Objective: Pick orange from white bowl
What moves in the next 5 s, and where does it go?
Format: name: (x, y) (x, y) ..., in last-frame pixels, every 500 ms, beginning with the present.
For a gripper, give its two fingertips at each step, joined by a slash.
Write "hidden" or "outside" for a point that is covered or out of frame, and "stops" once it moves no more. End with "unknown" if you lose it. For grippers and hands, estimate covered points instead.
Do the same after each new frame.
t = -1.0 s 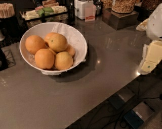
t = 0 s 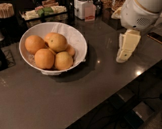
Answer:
robot gripper with cream fingers: (119, 61)/(112, 17) (114, 56)/(105, 11) (104, 55)/(95, 12) (92, 54)/(84, 16) (80, 54)/(73, 19) (75, 51)/(70, 22) (74, 50)/(68, 23) (72, 50)/(65, 23) (72, 50)/(63, 22) (69, 50)/(61, 24) (63, 51)/(55, 28)

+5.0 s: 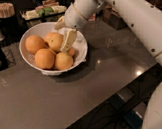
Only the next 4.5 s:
robot gripper with cream fingers: (63, 51)/(55, 28) (60, 51)/(52, 30) (58, 51)/(51, 32) (60, 53)/(52, 33) (61, 54)/(53, 33) (61, 54)/(53, 33) (60, 53)/(53, 34) (59, 51)/(54, 35) stops

